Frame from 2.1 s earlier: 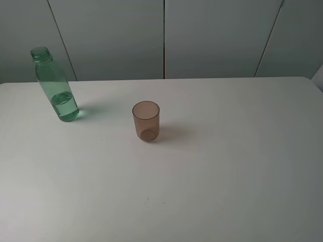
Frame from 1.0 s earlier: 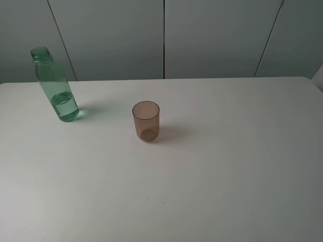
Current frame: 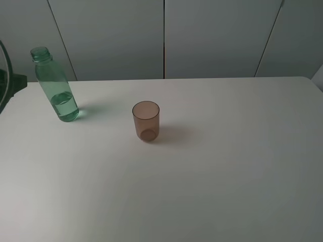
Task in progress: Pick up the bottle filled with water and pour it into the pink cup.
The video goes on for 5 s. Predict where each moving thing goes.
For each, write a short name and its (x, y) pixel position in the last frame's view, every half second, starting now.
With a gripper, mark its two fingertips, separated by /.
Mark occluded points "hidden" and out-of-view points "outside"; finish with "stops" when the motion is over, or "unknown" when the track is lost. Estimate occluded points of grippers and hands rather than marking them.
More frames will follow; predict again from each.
green transparent bottle: (56, 86) (56, 86) (56, 86) (56, 86) (55, 86) (55, 84) (55, 84) (55, 83) (60, 83) (64, 78) (73, 53)
black robot gripper: (26, 80)/(0, 74) (45, 97)/(14, 89) (54, 102)/(22, 93) (58, 102)/(25, 92) (62, 101)/(31, 91) (69, 100)/(41, 90) (73, 92)/(46, 84) (77, 92)/(50, 84) (78, 93)/(54, 85) (81, 90)/(58, 81) (90, 71)/(68, 57)

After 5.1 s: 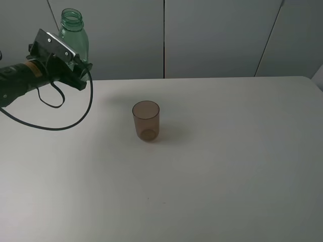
green transparent bottle: (75, 47) (93, 36) (97, 36) (115, 45) (127, 51) (130, 60) (132, 67) (134, 72) (138, 76) (139, 79) (139, 80)
black robot gripper: (92, 66)/(70, 52) (107, 56)/(91, 37) (113, 56)/(98, 35) (128, 63)/(118, 40) (137, 68)/(130, 42) (139, 73)/(136, 48) (140, 78)/(140, 54) (140, 82)/(142, 58) (142, 83)/(147, 60) (143, 84)/(149, 62) (142, 85)/(149, 64)

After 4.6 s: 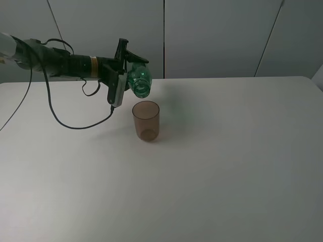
green transparent bottle: (139, 79) (139, 81) (142, 78) (143, 76) (142, 76) (142, 75) (142, 75) (141, 74) (143, 73) (146, 72) (145, 69)
black robot gripper: (142, 84)/(149, 62) (141, 85)/(150, 64) (143, 83)/(152, 63) (144, 82)/(153, 62) (143, 81)/(154, 61) (143, 81)/(154, 62) (143, 80)/(154, 61) (142, 79)/(154, 60) (143, 76)/(155, 58) (146, 76)/(158, 58) (145, 72)/(158, 55)

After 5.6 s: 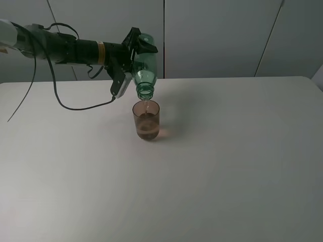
green transparent bottle: (145, 65) (146, 61) (147, 57) (148, 54) (143, 64) (137, 57) (108, 39) (62, 46) (49, 67) (49, 75) (55, 80)
black robot gripper: (145, 67)/(158, 51) (146, 62)/(160, 47) (148, 57)/(161, 43) (149, 53)/(162, 40) (144, 67)/(156, 49) (139, 69)/(141, 44) (122, 56)/(106, 41) (83, 62)/(58, 53) (69, 81)/(44, 74) (70, 87)/(44, 80) (75, 90)/(50, 85)

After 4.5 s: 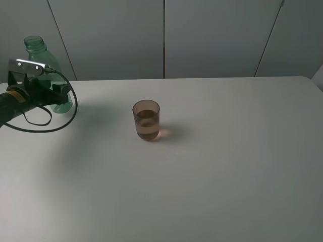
green transparent bottle: (49, 76) (55, 80) stops
black robot gripper: (70, 88)/(44, 81) (75, 90)/(50, 85) (78, 92)/(49, 86) (77, 96)/(46, 87) (68, 101)/(42, 93) outside outside outside outside outside outside

